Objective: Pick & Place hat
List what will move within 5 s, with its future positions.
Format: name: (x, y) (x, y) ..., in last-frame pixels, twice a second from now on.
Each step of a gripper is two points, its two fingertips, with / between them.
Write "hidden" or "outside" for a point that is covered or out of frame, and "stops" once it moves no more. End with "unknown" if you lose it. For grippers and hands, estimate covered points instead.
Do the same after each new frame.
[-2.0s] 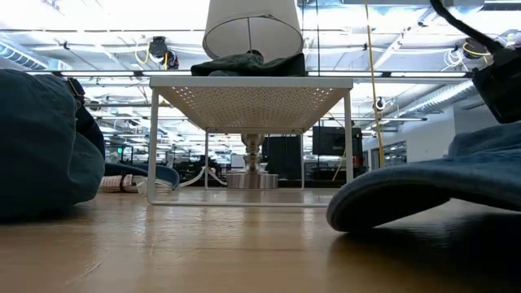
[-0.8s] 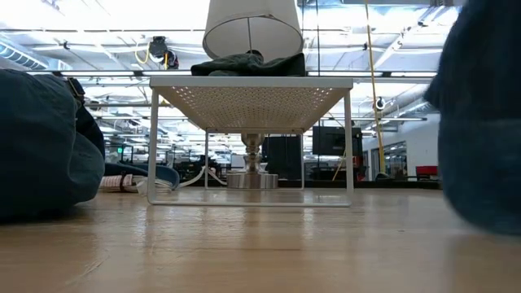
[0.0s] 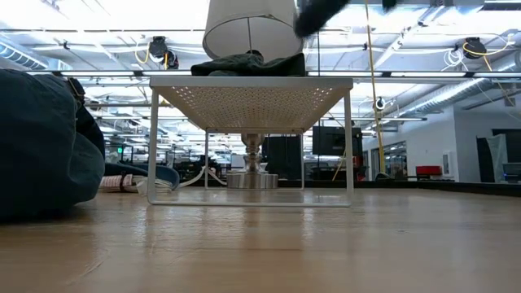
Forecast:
blue baseball cap: (330, 10) (311, 12) (277, 20) (256, 33) (252, 30) (256, 40) (253, 45) (258, 50) (256, 52) stops
right gripper: outside outside outside outside outside outside (247, 18)/(254, 20) (263, 35)/(273, 37) (260, 37)/(271, 38) (258, 21)/(267, 22) outside

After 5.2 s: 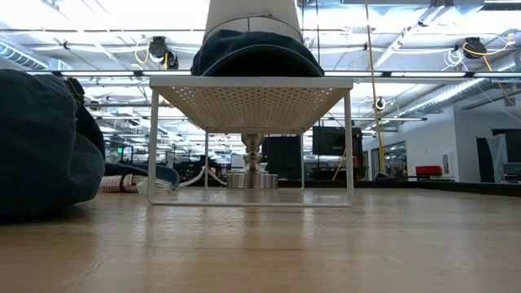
dark gray baseball cap: (46, 145) (46, 145) (46, 145) (46, 145) (46, 145) (55, 127) hidden hidden hidden hidden hidden

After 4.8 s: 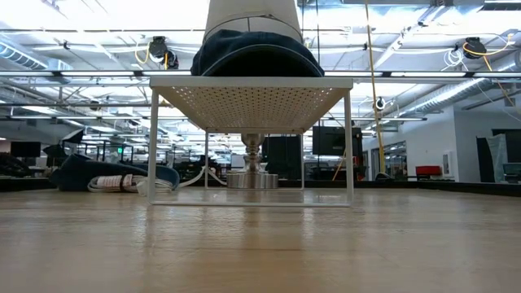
dark gray baseball cap: hidden hidden hidden hidden (462, 20) (501, 4) hidden (244, 16) (260, 19) (275, 22) (272, 27)

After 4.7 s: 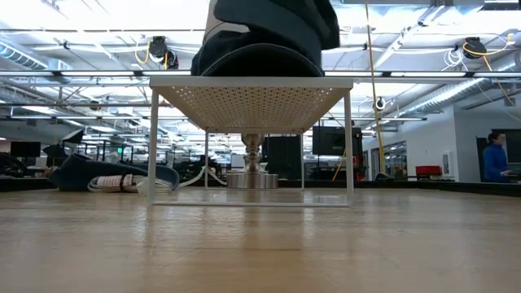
dark gray baseball cap: (281, 23) (266, 30) (256, 35) (256, 40) (256, 35) (256, 35) (256, 48) (256, 43) stops
right gripper: outside outside (256, 12)/(263, 14) (260, 24)/(273, 30) outside outside (238, 37)/(262, 41) outside outside outside outside
left gripper: outside outside outside outside outside outside outside outside outside (125, 57)/(130, 46) (112, 75)/(117, 68)

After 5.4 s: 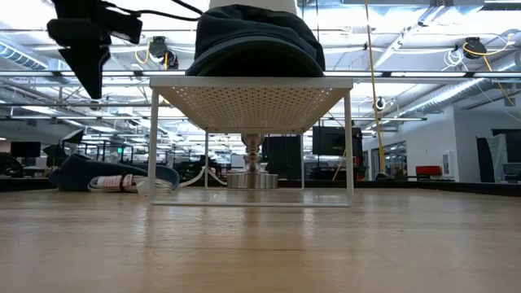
blue baseball cap: (256, 55) (257, 55) (260, 56) (269, 56) stops
blue baseball cap: (112, 173) (112, 173) (112, 173) (112, 173) (112, 173) (112, 174) (109, 173) (109, 148) (126, 94) (140, 59) hidden
left gripper: (94, 98)/(100, 97) (96, 125)/(104, 120) (97, 134)/(105, 128) (106, 149)/(111, 141) (103, 155)/(106, 151) (87, 166)/(92, 162) (80, 174)/(85, 170) (87, 138)/(91, 136) (102, 71)/(107, 70) (114, 33)/(119, 31) outside

